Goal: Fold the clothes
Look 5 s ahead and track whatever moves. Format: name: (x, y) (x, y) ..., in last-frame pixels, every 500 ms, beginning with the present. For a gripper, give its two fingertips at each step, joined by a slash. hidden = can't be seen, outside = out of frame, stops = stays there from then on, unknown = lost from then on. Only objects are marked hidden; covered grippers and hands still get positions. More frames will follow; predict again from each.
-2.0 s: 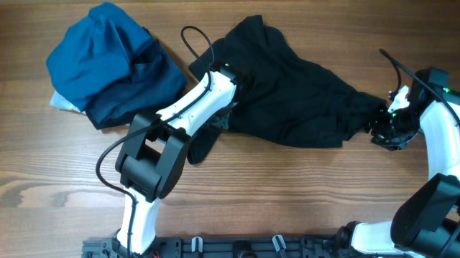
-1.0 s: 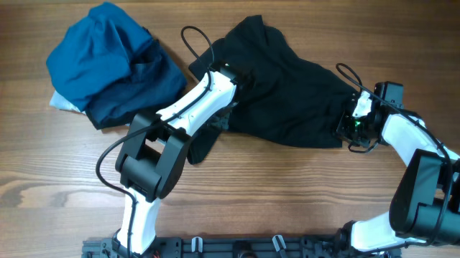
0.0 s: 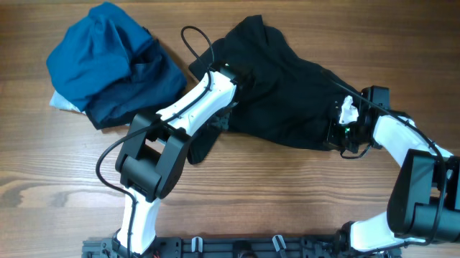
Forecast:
black shirt: (276, 95) (287, 95) (298, 95) (293, 112) (303, 132) (320, 75) (327, 4) (285, 91) stops
robot's left gripper: (200, 124)/(200, 124) (199, 111)/(199, 111) (207, 61)/(207, 61) (165, 69)/(166, 69) (182, 93)/(183, 93) outside outside (215, 64)/(224, 68) (170, 80)/(197, 89) (202, 109)/(225, 113) (236, 123)/(236, 123)
robot's right gripper: (319, 141)/(319, 141) (374, 96)/(374, 96) (430, 49)/(430, 49) outside (459, 92)/(459, 93) outside (459, 1)/(459, 1) (398, 100)/(404, 103) (395, 87)/(416, 100) (373, 116)/(390, 132) (370, 114)/(386, 129)

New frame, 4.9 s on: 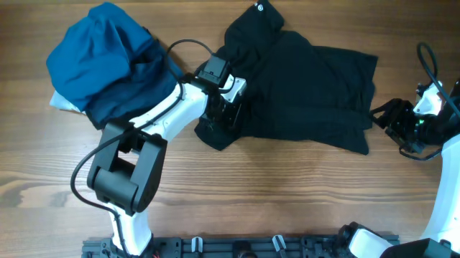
robot's left gripper: (235, 118)/(237, 119) (240, 155)/(240, 155) (225, 157)/(243, 167) (235, 148)/(255, 157) (240, 161)/(257, 170) (239, 161)/(258, 170) (232, 154)/(254, 162) (237, 151)/(260, 160) (251, 156)/(263, 162) (241, 144)/(241, 144) (205, 133)/(205, 133)
robot's right gripper: (370, 115)/(386, 129) (372, 111)/(388, 125) (370, 113)/(386, 127) (358, 120)/(369, 129) (360, 120)/(361, 120) (382, 99)/(387, 101) (358, 108)/(364, 111) (371, 97)/(371, 98) (370, 98)/(370, 98) (368, 97)/(369, 98) (345, 107)/(353, 113)

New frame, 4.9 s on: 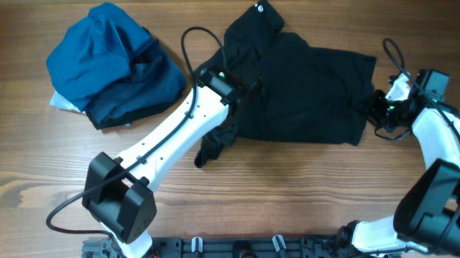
black shirt: (285, 89) (281, 84) (276, 80) (279, 86) (289, 104) (290, 112) (293, 112) (296, 111) stops
robot's left gripper: (211, 136)/(211, 136) (198, 124)/(198, 124) (198, 124)/(198, 124) (193, 131)/(193, 131) (210, 161)/(212, 162) (197, 136)/(225, 149) (216, 137)/(218, 138) (224, 142)/(225, 143) (219, 137)/(236, 140) (215, 144)/(236, 147) (210, 181)/(214, 183)
robot's right gripper: (354, 107)/(358, 110) (329, 115)/(340, 121) (329, 117)/(330, 117) (385, 100)/(385, 100) (399, 142)/(399, 142) (391, 130)/(413, 148) (380, 91)/(381, 92) (379, 78)/(379, 78) (421, 79)/(421, 80) (434, 65)/(445, 79) (413, 94)/(427, 111)

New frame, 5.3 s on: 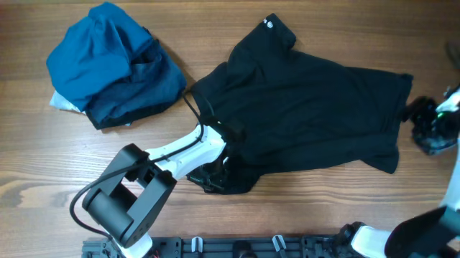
robot's left gripper: (207, 187)/(208, 187) (202, 181)/(203, 181) (206, 180)/(206, 180) (213, 156)/(213, 156) (220, 90)/(221, 90) (197, 104)/(229, 114) (237, 24)/(267, 37) (256, 32)/(277, 43) (246, 60)/(246, 60) (239, 26)/(264, 37) (245, 33)/(257, 38)
robot's right gripper: (396, 117)/(412, 138) (392, 147)/(399, 160) (417, 150)/(418, 150) (421, 158)/(421, 159) (407, 155)/(407, 155) (402, 131)/(412, 147) (390, 66)/(404, 80) (355, 82)/(367, 93) (354, 83)/(366, 95) stops

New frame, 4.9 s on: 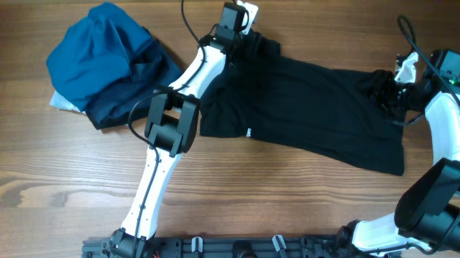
black shirt: (302, 106) (302, 108) (302, 110) (303, 111) (304, 112) (302, 114) (298, 118) (296, 119) (296, 119) (292, 118) (301, 116)
robot's left gripper: (241, 31)/(259, 38) (258, 32)/(258, 32) (247, 48)/(247, 48) (250, 71)/(251, 71) (248, 71)/(248, 71) (238, 84)/(238, 84) (226, 93)/(238, 98) (216, 92)/(235, 99) (199, 88)/(221, 94) (189, 64)/(219, 73) (177, 61)/(209, 71)
robot's right gripper: (354, 85)/(366, 96) (355, 86)/(368, 97) (396, 78)/(412, 92) (398, 82)/(411, 94) (393, 86)/(394, 86) (403, 100)/(404, 100) (396, 119)/(397, 120) (402, 130)/(413, 144) (391, 130)/(409, 151) (384, 147)/(385, 147) (409, 117)/(410, 118)

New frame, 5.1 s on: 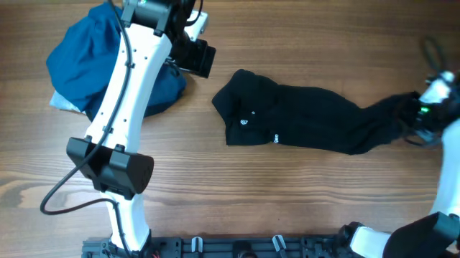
black shirt: (303, 116) (287, 115) (286, 115) (288, 115) (293, 116) (272, 118) (256, 100) (269, 108) (278, 115) stops
robot's left gripper: (174, 61)/(206, 71) (168, 58)/(205, 68) (183, 77)/(218, 80) (210, 99)/(237, 99) (243, 105)/(261, 106) (231, 102)/(232, 102) (265, 94)/(280, 101) (254, 86)/(284, 102) (235, 102)/(252, 106) (211, 105)/(235, 110) (239, 91)/(260, 97)
robot's right gripper: (392, 113)/(393, 114) (324, 116)/(336, 121) (333, 105)/(350, 113) (333, 104)/(351, 112) (333, 107)/(351, 116) (337, 108)/(356, 117) (338, 106)/(357, 115) (331, 105)/(347, 111) (287, 120)/(294, 121) (291, 137)/(297, 139) (291, 137)/(297, 139)

